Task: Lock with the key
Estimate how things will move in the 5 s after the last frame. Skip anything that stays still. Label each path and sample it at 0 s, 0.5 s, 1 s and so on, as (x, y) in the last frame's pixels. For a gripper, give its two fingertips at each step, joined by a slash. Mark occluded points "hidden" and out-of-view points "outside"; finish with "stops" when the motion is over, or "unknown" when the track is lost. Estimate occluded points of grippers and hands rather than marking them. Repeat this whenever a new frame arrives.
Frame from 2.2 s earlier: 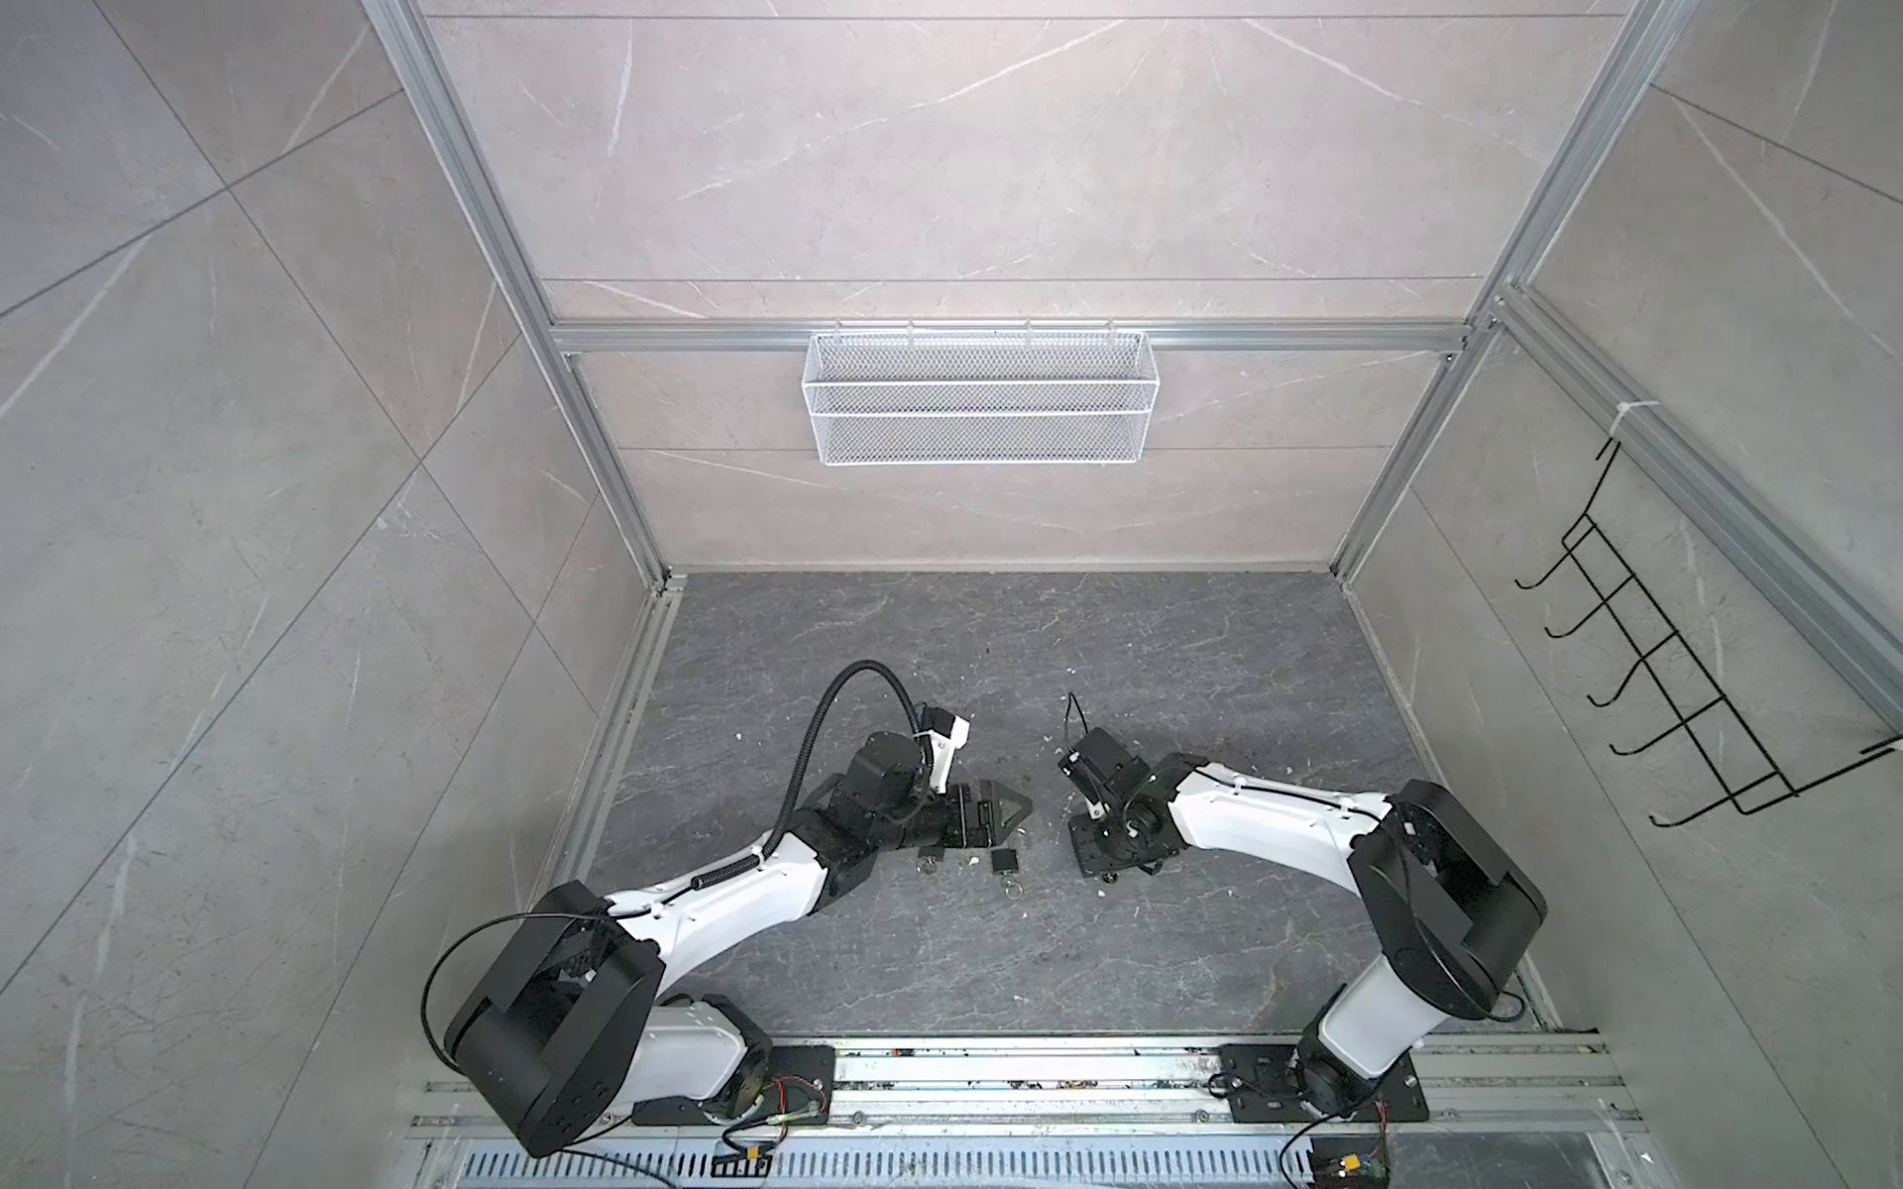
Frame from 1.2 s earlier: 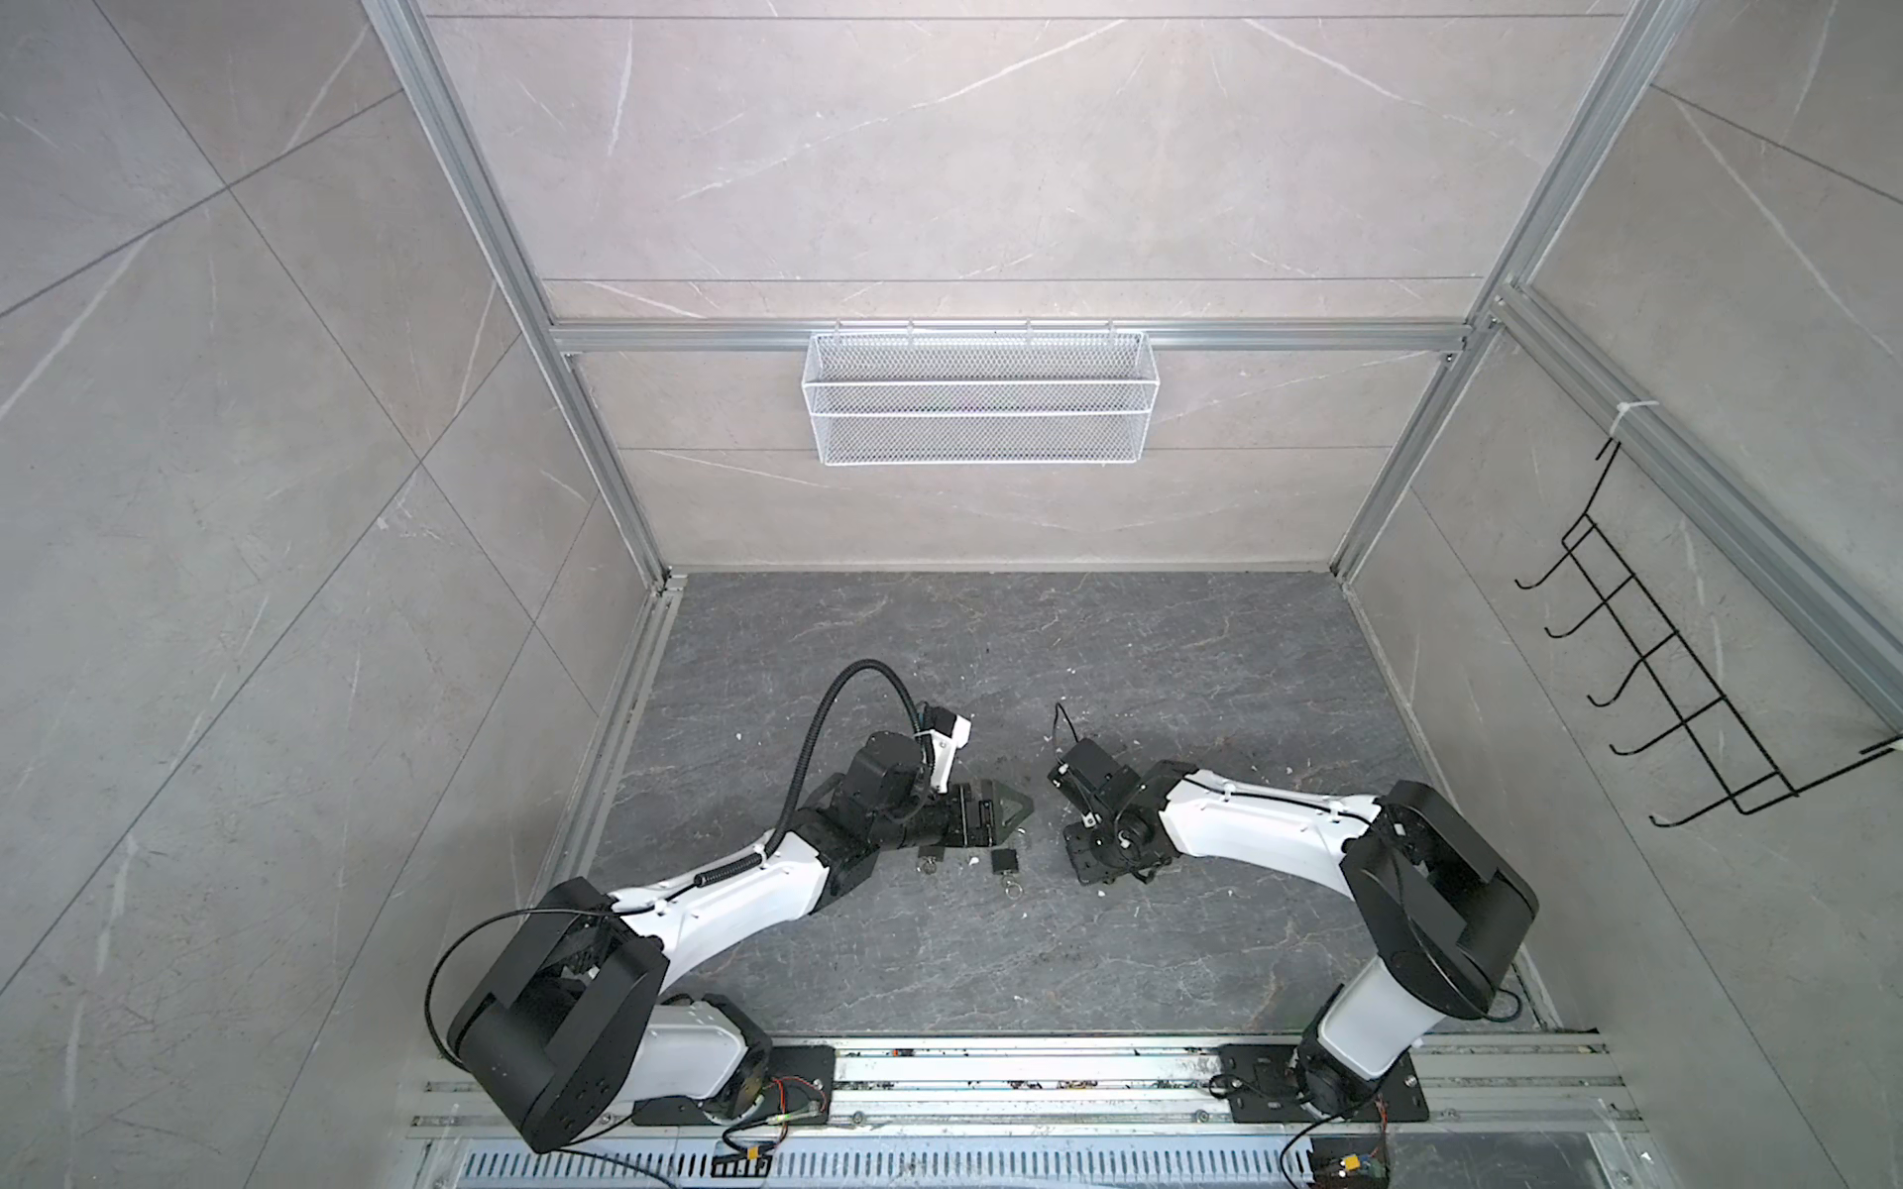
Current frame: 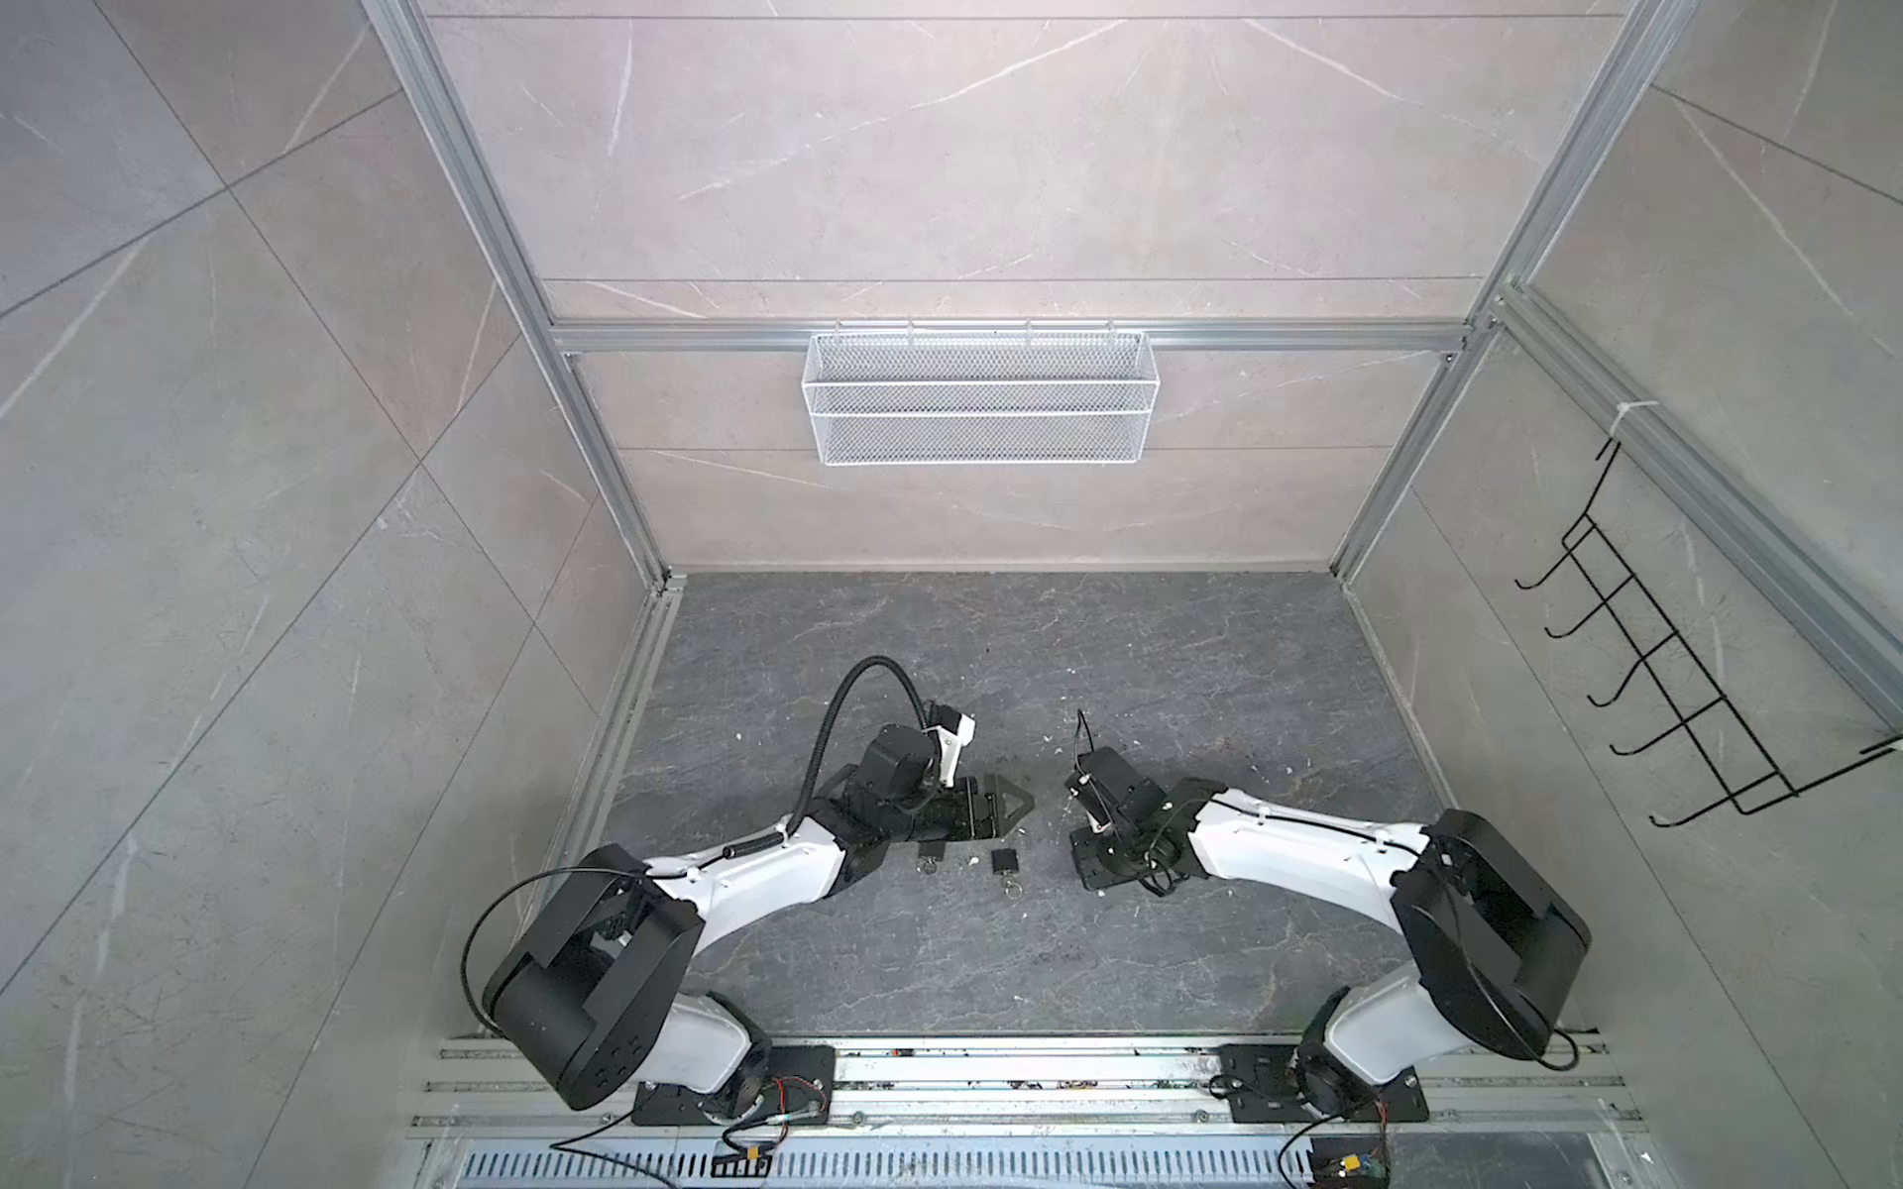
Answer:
left gripper: (1032, 794)/(1032, 809) (1037, 794)/(1035, 809) (1043, 799)/(1039, 813) (1047, 807)/(1041, 822) (1046, 798)/(1041, 815) (1032, 780)/(1030, 792) (1036, 721)/(1036, 730) (1050, 713)/(1050, 722) (1059, 705)/(1059, 714) (1064, 706)/(1064, 715) (1037, 743)/(1039, 757)
right gripper: (1076, 871)/(1091, 883) (1052, 862)/(1065, 875) (1034, 854)/(1046, 869) (1026, 849)/(1038, 864) (1026, 839)/(1037, 854) (1028, 816)/(1034, 831) (1038, 792)/(1044, 807) (1044, 761)/(1047, 776) (1050, 747)/(1049, 761) (1059, 745)/(1056, 757) (1068, 768)/(1068, 781)

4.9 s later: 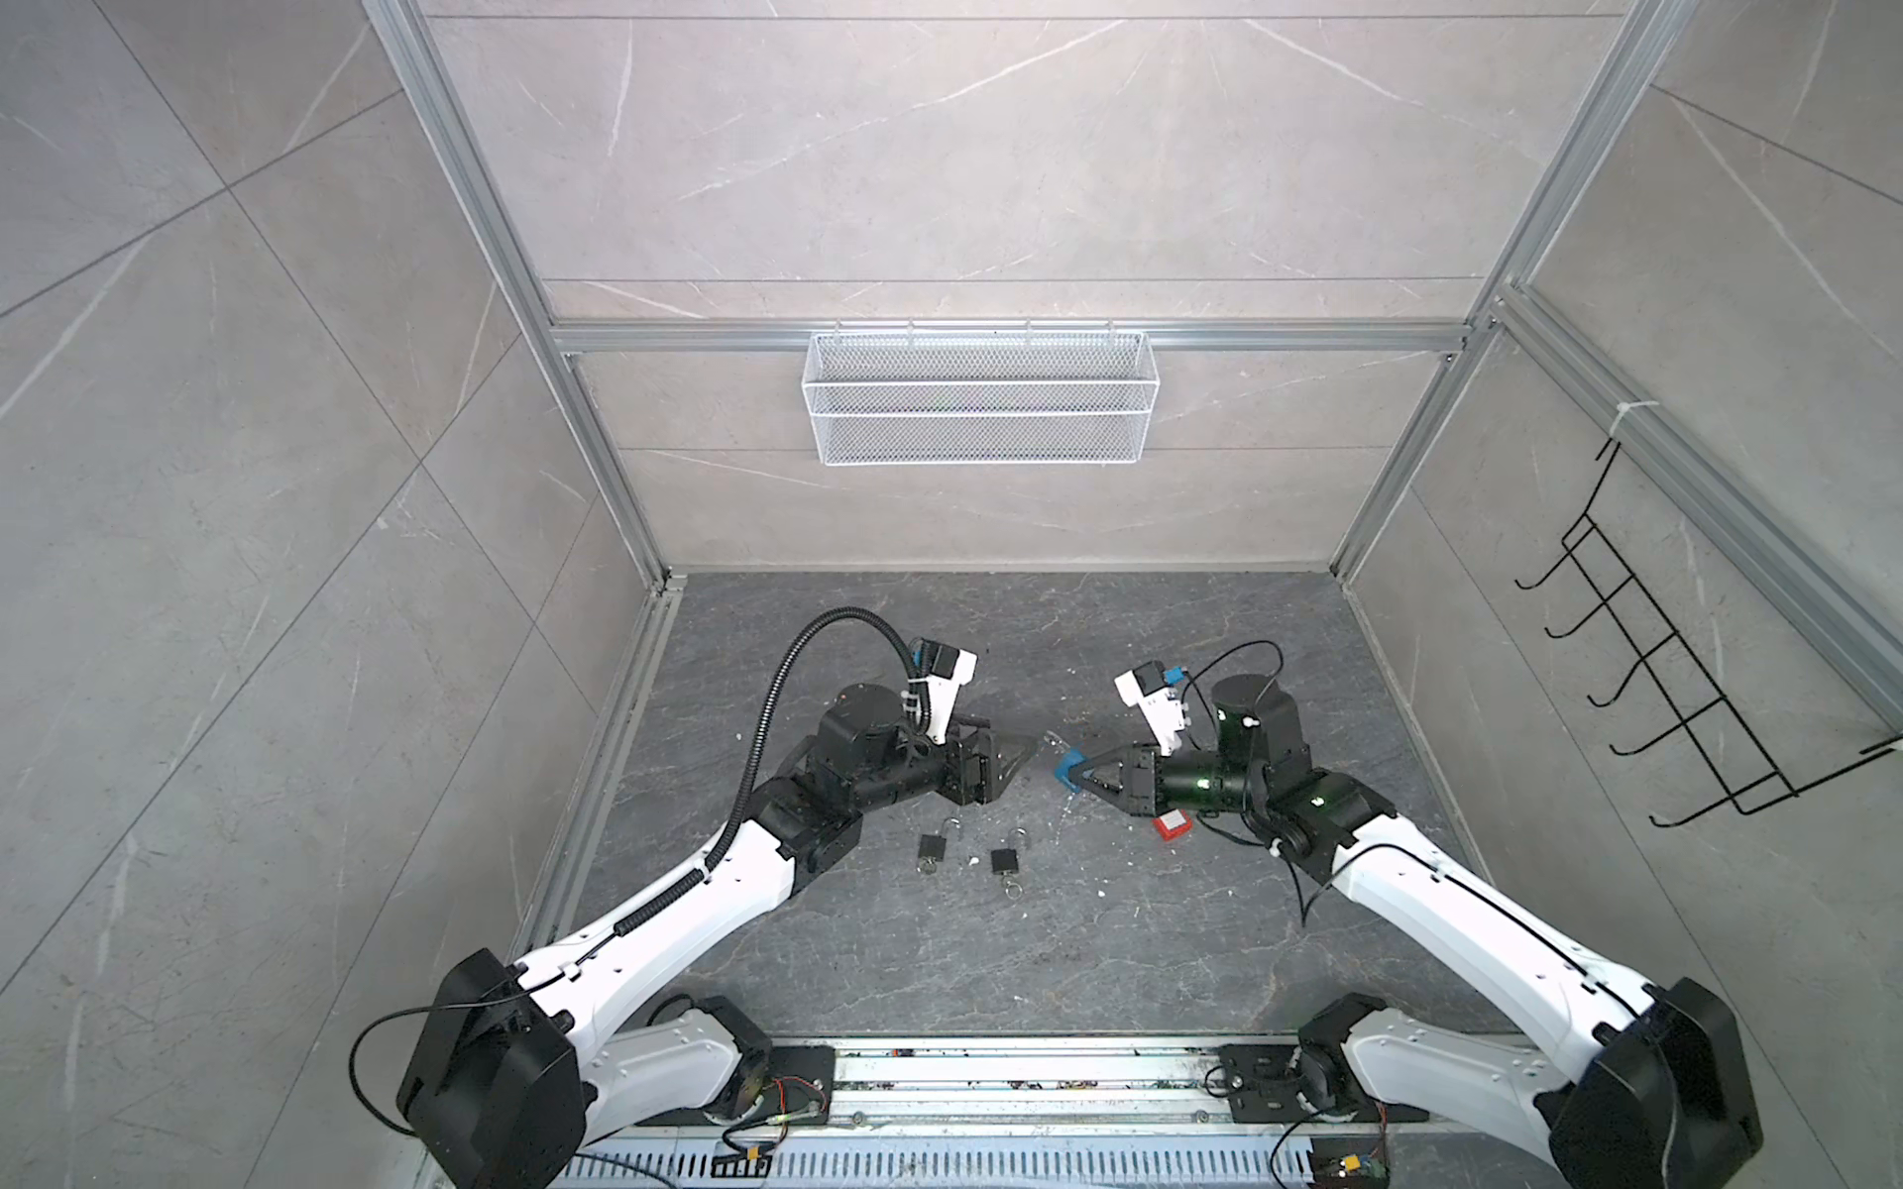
blue padlock: (1065, 761) (1050, 794) (1051, 796) (1056, 806) (1061, 800) (1061, 794) (1061, 788) (1059, 788) (1050, 779) stops
left gripper: (1038, 737)/(1038, 746) (1032, 767)/(1044, 800) (1037, 771)/(1039, 790) (1032, 779)/(1032, 788) (1032, 773)/(1032, 782) (1029, 770)/(1029, 779) (1032, 764)/(1032, 776) (1032, 761)/(1032, 773) stops
right gripper: (1070, 764)/(1070, 776) (1059, 785)/(1059, 803) (1060, 787)/(1060, 805) (1065, 800)/(1067, 814) (1073, 794)/(1076, 809) (1076, 791)/(1076, 806) (1070, 785)/(1070, 797) (1065, 782)/(1065, 794) stops

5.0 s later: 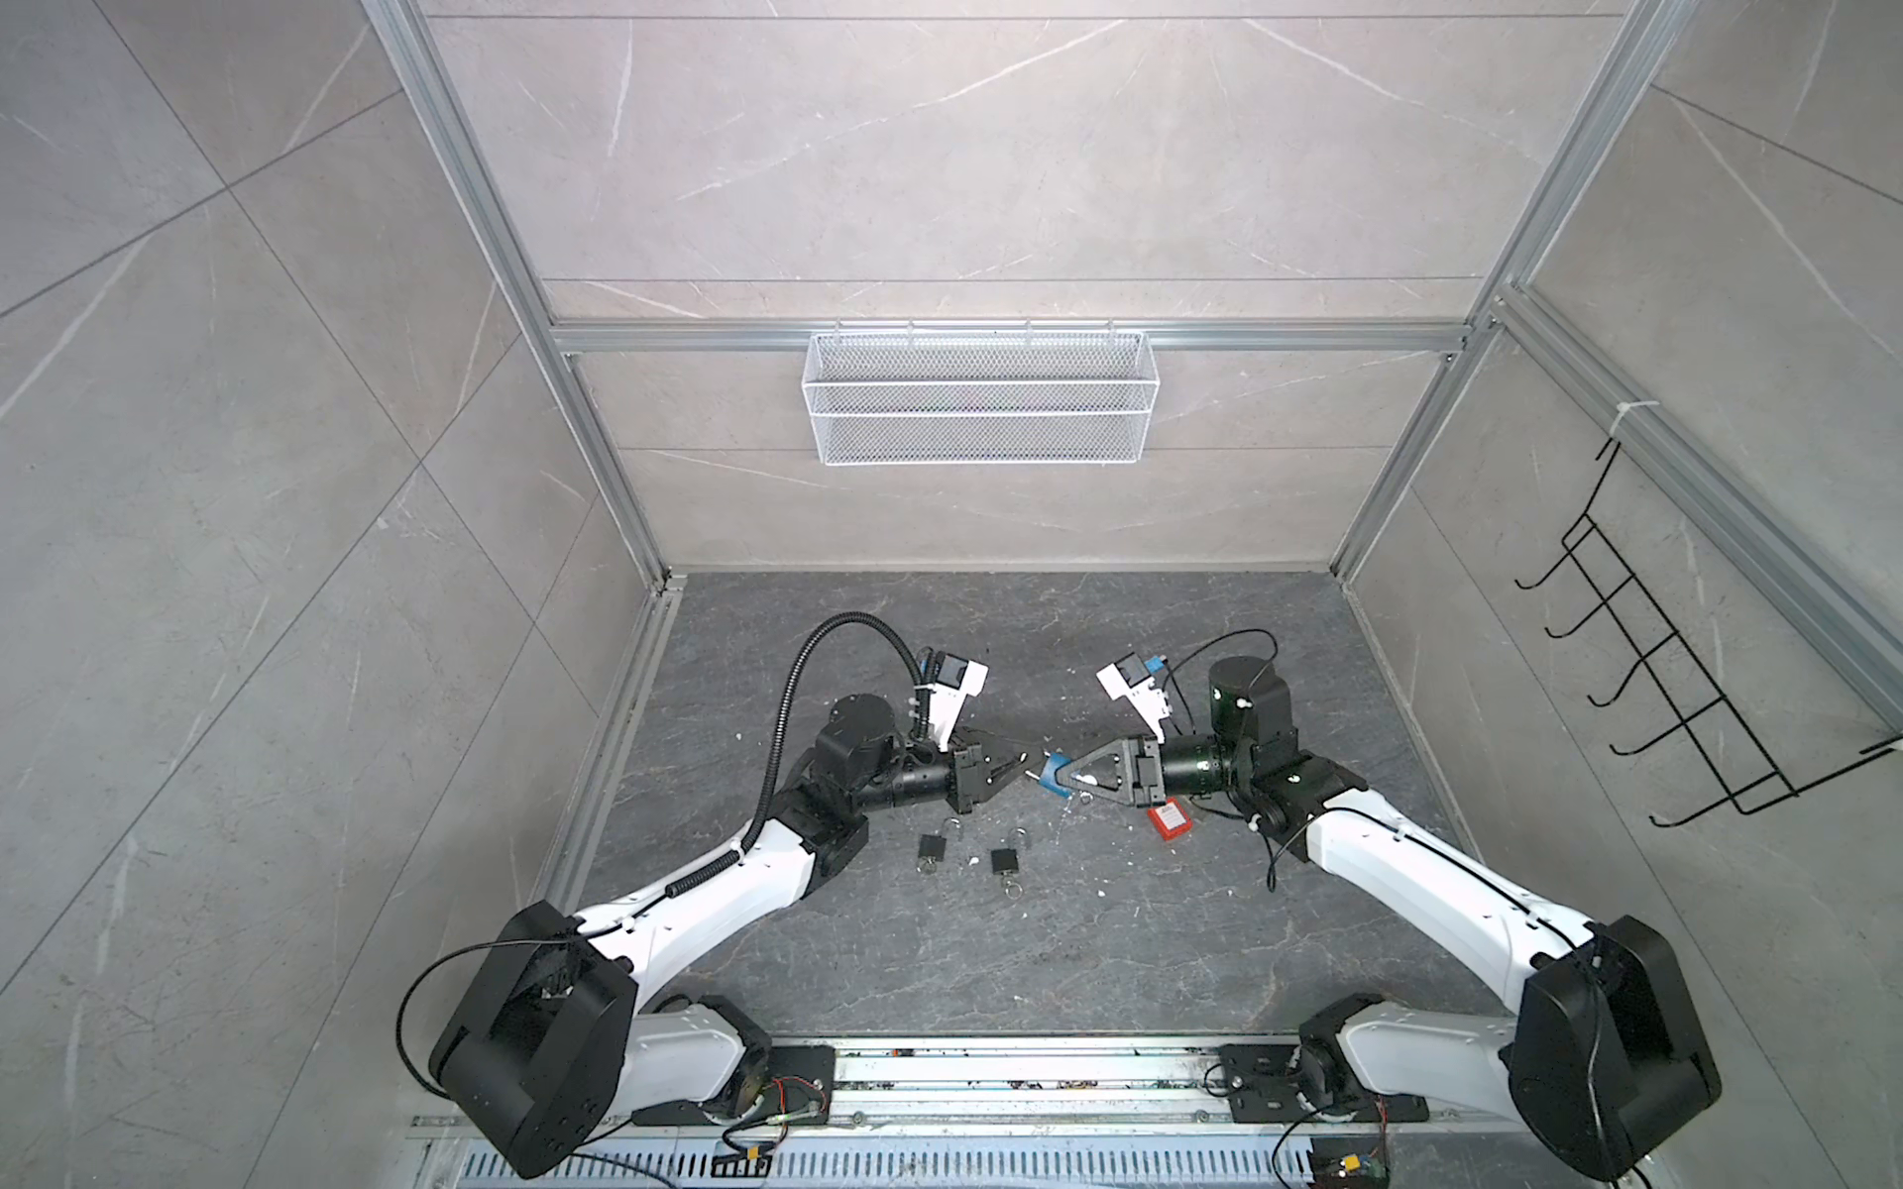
left gripper: (1026, 752)/(1026, 761) (1016, 743)/(1019, 754) (1020, 737)/(1026, 755) (1029, 749)/(1038, 770) (1038, 755)/(1047, 776) (1040, 754)/(1048, 773) (1042, 753)/(1049, 769) (1045, 753)/(1051, 767) (1053, 755)/(1056, 768) stops

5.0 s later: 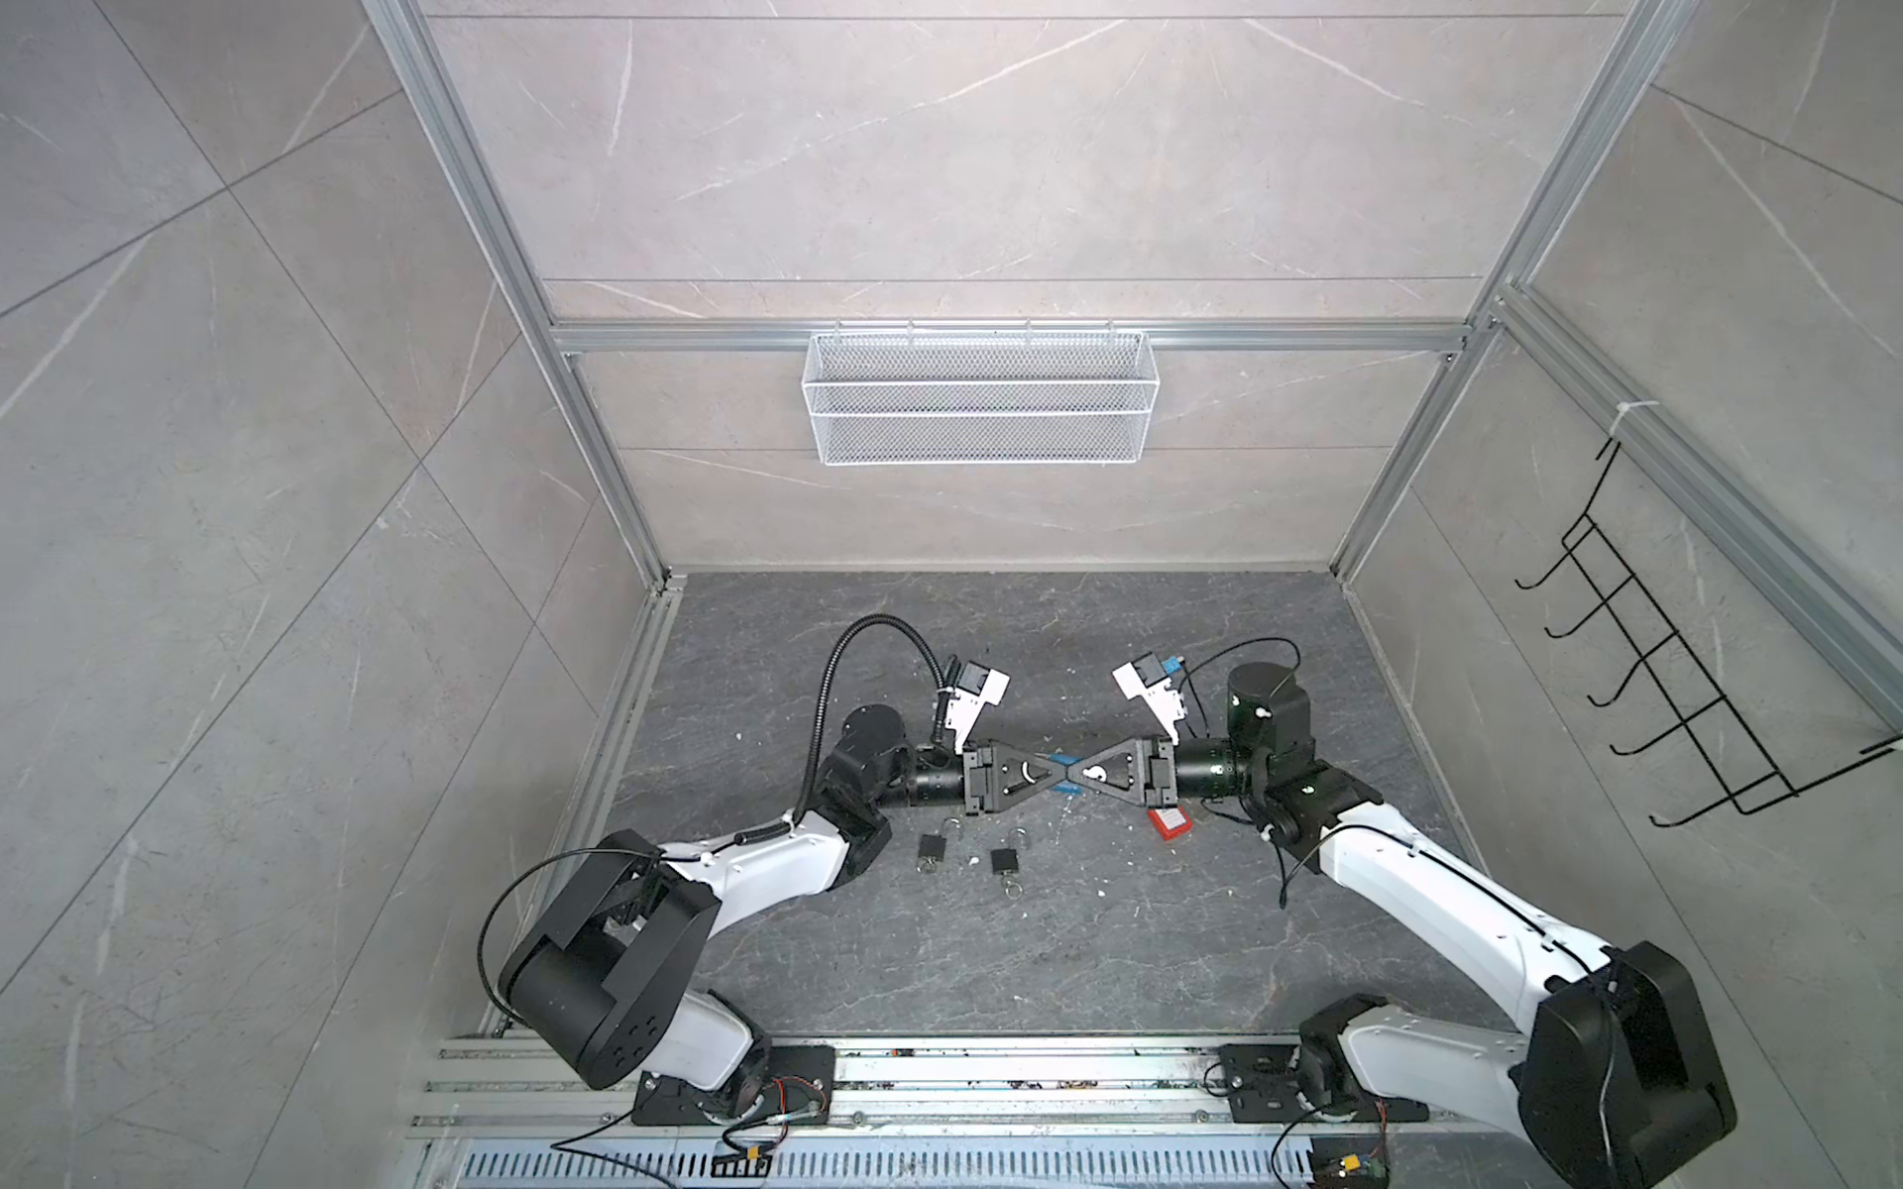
blue padlock: (1061, 770) (1067, 770) (1061, 761) (1061, 761) (1061, 761) (1061, 761) (1061, 761) (1054, 757) (1057, 768) (1067, 800) (1073, 820)
silver key: (1094, 773) (1100, 770) (1088, 761) (1088, 761) (1088, 761) (1088, 761) (1088, 761) (1090, 757) (1111, 763) (1145, 782) (1106, 788)
left gripper: (1061, 767)/(1061, 776) (1065, 764)/(1065, 773) (1059, 755)/(1059, 764) (1059, 755)/(1059, 764) (1059, 755)/(1059, 764) (1059, 755)/(1059, 764) (1059, 755)/(1059, 764) (1054, 750)/(1054, 759) (1059, 760)/(1057, 769) (1076, 794)/(1067, 803) (1079, 814)/(1070, 820)
right gripper: (1067, 767)/(1067, 779) (1073, 758)/(1073, 770) (1112, 743)/(1112, 752) (1103, 749)/(1103, 758) (1088, 755)/(1088, 767) (1088, 755)/(1088, 767) (1088, 755)/(1088, 767) (1098, 752)/(1098, 764) (1120, 761)/(1120, 772) (1148, 785)/(1148, 794) (1112, 788)/(1112, 797)

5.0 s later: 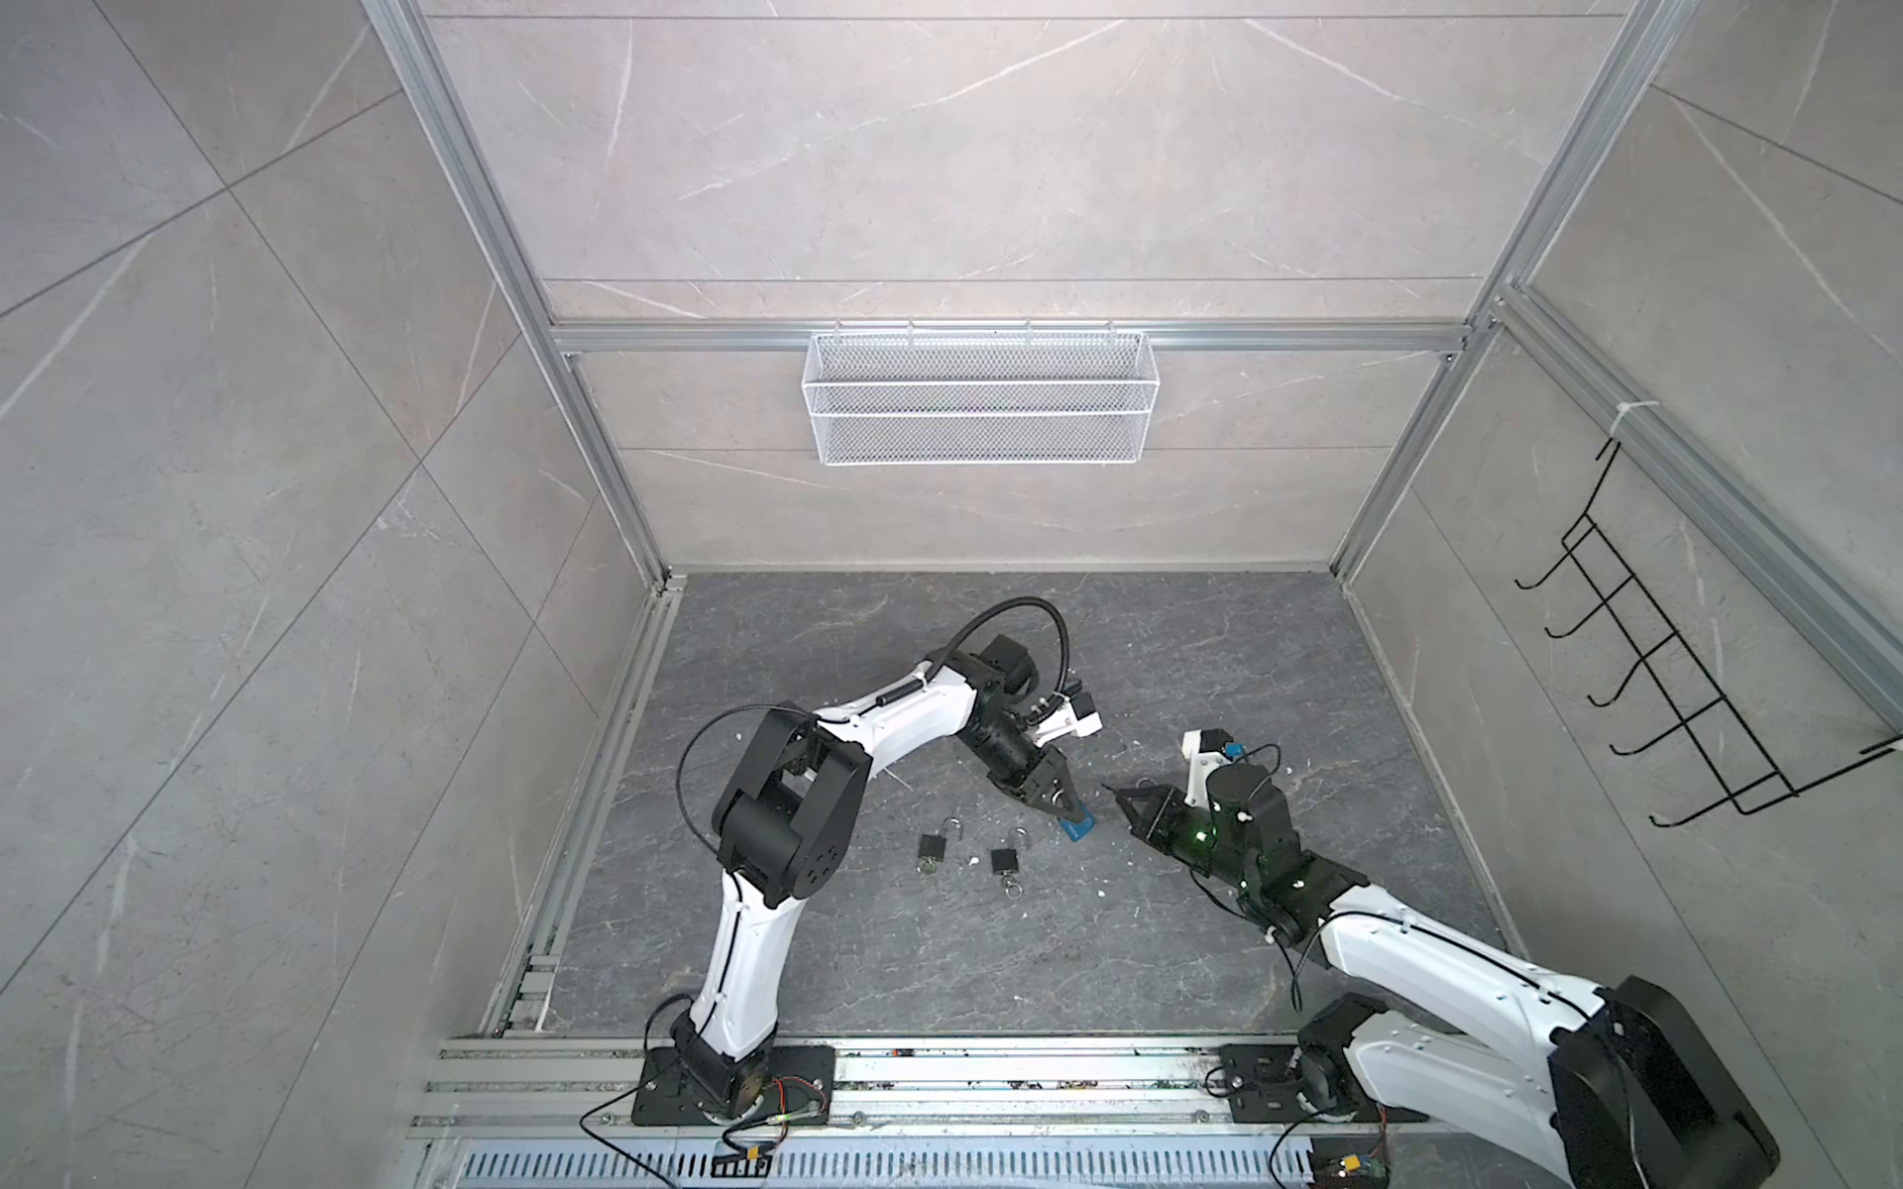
left gripper: (1079, 814)/(1070, 820) (1106, 826)/(1094, 835) (1106, 823)/(1088, 832) (1082, 804)/(1056, 825) (1044, 781)/(1023, 812) (1007, 757)/(991, 799) (972, 793)/(958, 839) (952, 811)/(940, 856) stops
right gripper: (1112, 788)/(1112, 797) (1115, 797)/(1115, 806) (1109, 806)/(1109, 814) (1088, 802)/(1090, 816) (1063, 798)/(1066, 818) (1037, 794)/(1042, 820) (1001, 824)/(1009, 859) (978, 844)/(990, 880) (972, 847)/(984, 880) (969, 850)/(984, 877) (985, 857)/(997, 876)

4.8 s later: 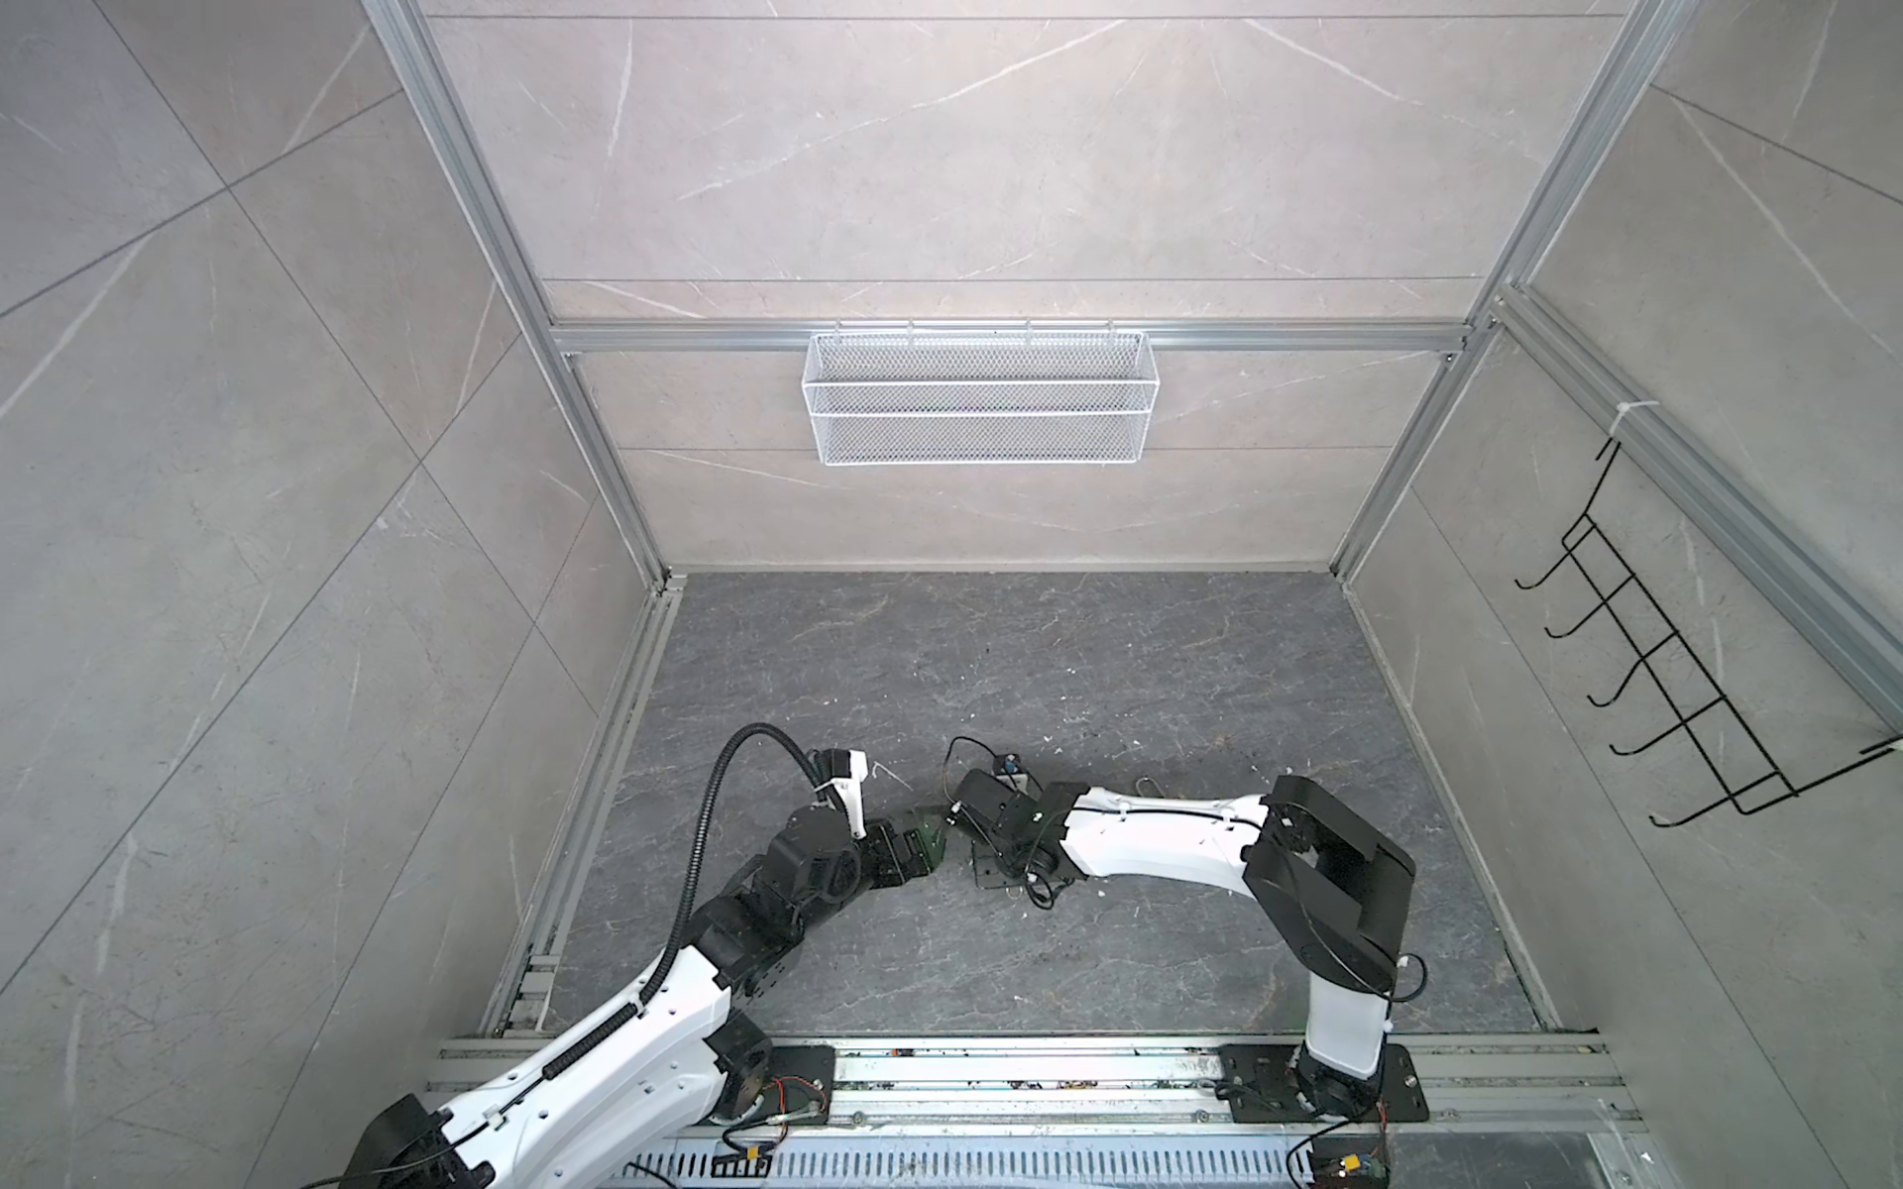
black padlock: hidden hidden hidden hidden hidden (1017, 797) (995, 756) (988, 721) stops
left gripper: (951, 811)/(940, 856) (960, 817)/(951, 856) (999, 790)/(994, 822) (1021, 782)/(1018, 810) (1028, 788)/(1025, 810) (1022, 778)/(1021, 792) (988, 725)/(990, 737) (975, 692)/(978, 704) stops
right gripper: (972, 853)/(984, 874) (1005, 862)/(1017, 880) (1007, 839)/(1017, 854) (1006, 828)/(1015, 842) (1007, 826)/(1016, 841) (1008, 807)/(1015, 822) (1053, 767)/(1053, 782) (1064, 733)/(1058, 750) (1017, 712)/(1010, 729) (990, 706)/(987, 721) (994, 706)/(993, 718)

